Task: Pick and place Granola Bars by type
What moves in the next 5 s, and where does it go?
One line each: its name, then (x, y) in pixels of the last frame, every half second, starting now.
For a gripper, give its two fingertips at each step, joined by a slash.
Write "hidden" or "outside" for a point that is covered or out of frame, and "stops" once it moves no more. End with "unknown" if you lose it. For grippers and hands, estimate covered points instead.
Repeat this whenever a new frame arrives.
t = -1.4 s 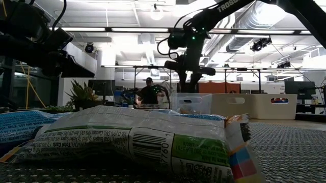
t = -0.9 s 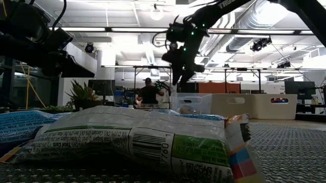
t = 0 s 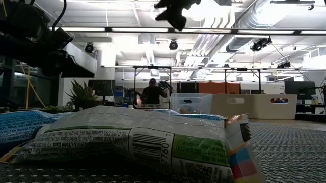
green and white granola bar: (135, 142) (135, 142) (135, 142) (135, 142) (135, 142) (135, 142) (135, 142) (135, 142) (136, 142) (135, 139) (123, 143)
robot's right gripper: (155, 6)/(155, 16) outside outside outside outside outside outside outside (141, 23)/(144, 65) (157, 112)/(157, 118) (144, 130)/(145, 133)

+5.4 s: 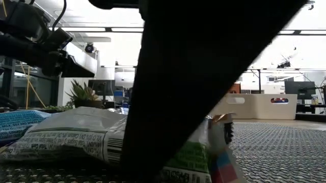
green and white granola bar: (122, 144) (119, 144) (115, 95) hidden hidden hidden hidden hidden hidden (169, 26) (177, 51)
robot's right gripper: (151, 181)/(154, 160) (146, 174)/(151, 157) (148, 129)/(152, 129) outside outside outside outside outside outside (162, 24)/(165, 25) (181, 76)/(185, 76)

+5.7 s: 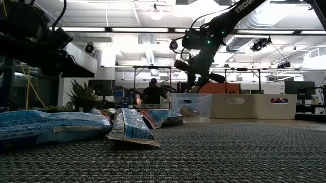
green and white granola bar: (193, 94) (190, 103) (189, 107) stops
robot's right gripper: (187, 93)/(191, 94) (188, 95)/(195, 97) (178, 83)/(186, 87) (170, 46)/(175, 53) (164, 35)/(165, 38) (162, 34)/(169, 41) (146, 24)/(149, 33) (131, 31)/(132, 36) (141, 66)/(136, 65) (159, 104)/(149, 98) (143, 102)/(136, 95)

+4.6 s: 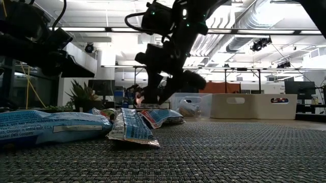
robot's right gripper: (157, 105)/(148, 100) (144, 103)/(137, 96) (153, 112)/(144, 105) (153, 113)/(142, 104) (152, 114)/(142, 106) (153, 108)/(146, 102) (158, 120)/(151, 117) (141, 113)/(133, 111) (147, 120)/(139, 117) (130, 104)/(125, 100) (132, 109)/(126, 106)

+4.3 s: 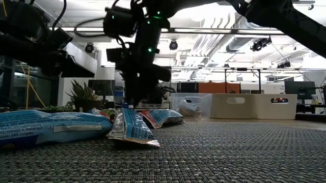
blue and silver granola bar: hidden hidden hidden hidden hidden hidden hidden (147, 73) (139, 31) (146, 7) (185, 25)
robot's right gripper: (135, 106)/(129, 102) (131, 106)/(126, 103) (130, 115)/(124, 112) (131, 120)/(126, 117) (137, 123)/(133, 121) (136, 123)/(135, 122) (141, 112)/(141, 111) (130, 68)/(131, 69) outside/(114, 3) outside (183, 13)/(186, 13)

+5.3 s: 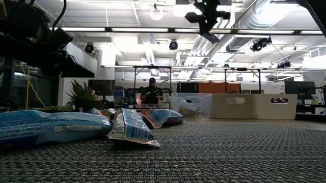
blue and silver granola bar: (209, 37) (216, 67) hidden hidden (222, 92) hidden hidden hidden hidden hidden hidden
robot's right gripper: (202, 36)/(204, 36) (210, 67)/(212, 67) (212, 100)/(216, 100) (209, 106)/(213, 107) (210, 95)/(214, 95) (211, 91)/(220, 91) (183, 42)/(189, 47) (167, 14)/(170, 19) (153, 24)/(153, 26) (173, 67)/(166, 65) (177, 94)/(165, 87)

